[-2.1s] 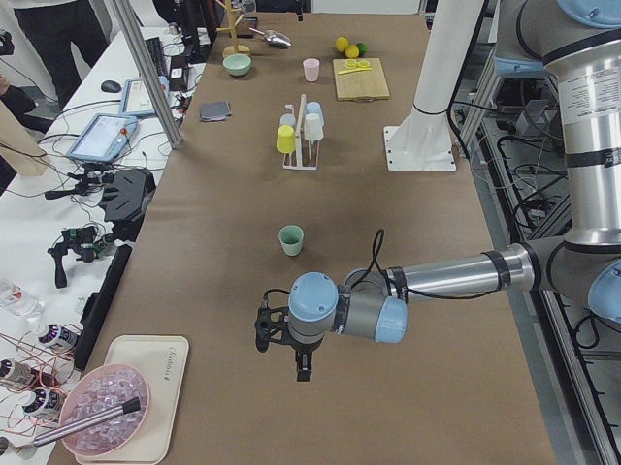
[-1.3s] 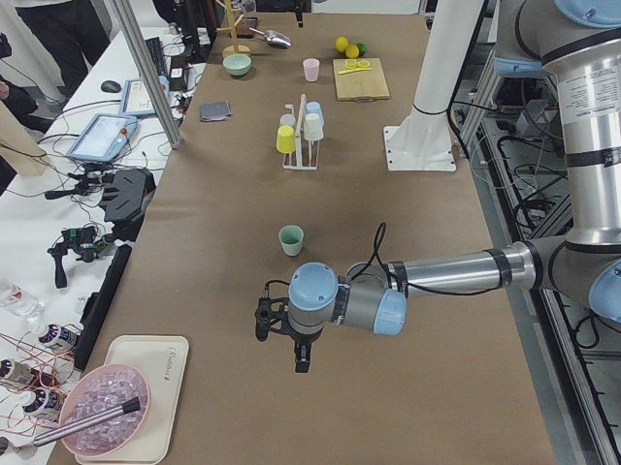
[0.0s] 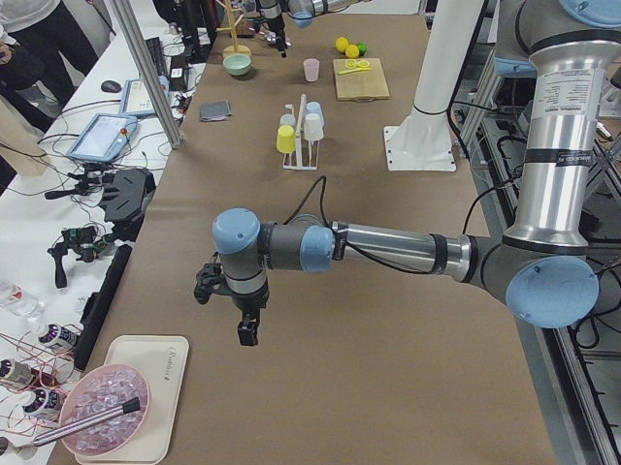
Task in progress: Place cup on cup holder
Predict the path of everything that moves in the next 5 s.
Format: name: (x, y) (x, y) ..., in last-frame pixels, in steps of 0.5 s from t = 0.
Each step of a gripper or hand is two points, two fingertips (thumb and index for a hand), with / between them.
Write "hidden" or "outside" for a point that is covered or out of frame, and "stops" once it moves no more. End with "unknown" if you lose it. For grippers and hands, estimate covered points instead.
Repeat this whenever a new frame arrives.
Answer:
person's hand: (9, 48)/(11, 53) (29, 45)/(29, 51) (47, 42)/(45, 49) (33, 46)/(30, 52) (18, 51)/(16, 56) (4, 55)/(1, 59) stops
robot's left gripper: (254, 343)/(262, 310) (229, 301)/(237, 270) (208, 253)/(215, 225) (186, 223)/(191, 199) (187, 220)/(193, 198) (206, 232)/(210, 212) (230, 231)/(231, 211) (251, 236)/(252, 218) (264, 247)/(266, 228) (272, 247)/(274, 227) (276, 245)/(277, 225)
robot's right gripper: (284, 56)/(285, 47) (282, 70)/(283, 60) (287, 77)/(287, 66) (295, 73)/(294, 63) (300, 72)/(300, 63) (302, 74)/(303, 65) (304, 77)/(306, 67) (306, 78)/(308, 68) (312, 79)/(313, 70) (314, 78)/(315, 70) (306, 73)/(307, 66)

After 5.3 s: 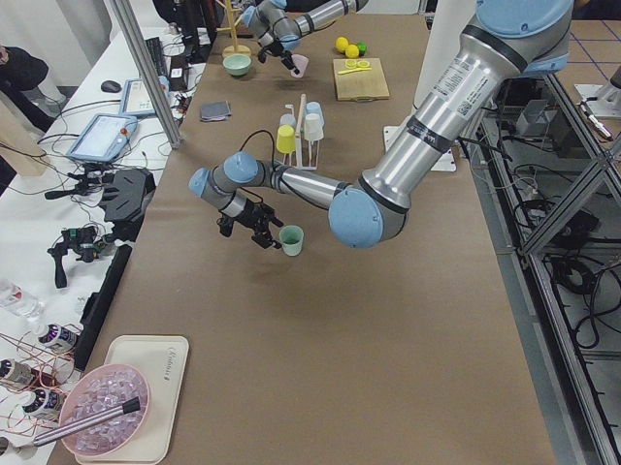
green cup: (291, 240) (295, 242) (298, 244) (281, 239) (265, 234) (238, 225) (213, 211) (201, 178) (190, 146) (214, 129) (255, 120)
pink cup: (298, 66) (285, 67) (274, 67) (288, 48) (301, 30) (307, 31) (309, 37) (306, 42) (304, 47) (298, 54) (290, 62)
robot's left gripper: (281, 247)/(282, 227) (290, 254)/(292, 234) (300, 258)/(301, 242) (297, 253)/(297, 238) (266, 250)/(265, 235) (232, 245)/(230, 229) (195, 233)/(194, 215) (167, 204)/(170, 183) (170, 160)/(178, 140) (206, 120)/(216, 103) (251, 113)/(260, 97)
robot's right gripper: (298, 72)/(298, 67) (280, 75)/(276, 74) (278, 68)/(268, 72) (296, 46)/(283, 54) (310, 24)/(298, 36) (315, 27)/(304, 37) (317, 28)/(306, 35) (313, 31)/(302, 36) (312, 41)/(301, 45) (304, 49)/(292, 53) (295, 57)/(282, 61)

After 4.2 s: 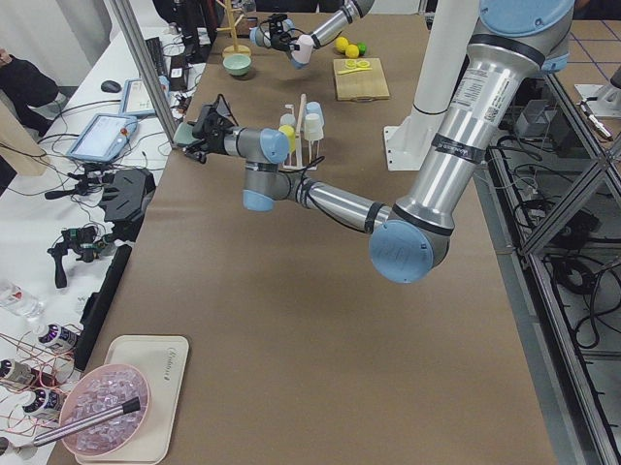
green cup: (186, 135) (227, 126) (269, 118) (295, 112) (307, 110) (309, 111) (308, 113) (308, 115) (307, 117) stops
pink cup: (303, 48) (295, 57) (288, 65) (283, 71) (281, 77) (284, 82) (287, 88) (291, 94) (290, 105) (289, 113) (289, 113)
robot's left gripper: (180, 145)/(188, 126) (221, 112)/(231, 96) (265, 117)/(274, 102) (292, 119)/(299, 104) (300, 115)/(307, 101) (301, 120)/(309, 106) (300, 120)/(307, 107) (299, 122)/(306, 108) (298, 125)/(305, 111) stops
robot's right gripper: (310, 43)/(299, 47) (301, 51)/(288, 56) (294, 60)/(281, 64) (292, 66)/(278, 70) (290, 71)/(275, 74) (293, 79)/(278, 83) (298, 86)/(284, 90) (301, 89)/(287, 94) (302, 87)/(283, 94) (293, 77)/(273, 82) (299, 61)/(280, 72)

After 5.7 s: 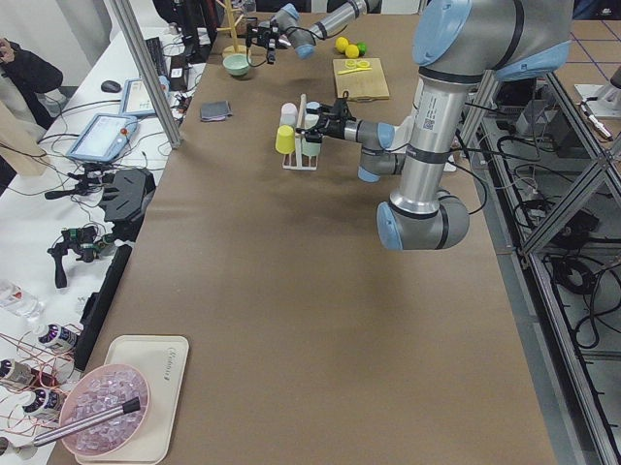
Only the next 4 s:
person's hand: (4, 47)/(0, 48) (4, 48)/(0, 49) (4, 48)/(0, 48) (6, 45)/(1, 42) (8, 41)/(1, 37) (11, 41)/(4, 35) (15, 41)/(8, 35) (11, 57)/(5, 52) (8, 71)/(1, 67)
robot's left gripper: (295, 129)/(305, 111) (270, 126)/(279, 109) (228, 153)/(237, 139) (206, 213)/(216, 197) (197, 266)/(208, 244) (210, 298)/(219, 271) (248, 313)/(253, 284) (280, 340)/(283, 308) (283, 335)/(285, 303)
robot's right gripper: (274, 34)/(272, 58) (266, 50)/(275, 68) (291, 76)/(302, 81) (310, 66)/(314, 64) (314, 49)/(309, 47) (319, 37)/(311, 36) (318, 27)/(314, 22) (315, 20)/(315, 12) (315, 14)/(318, 6)

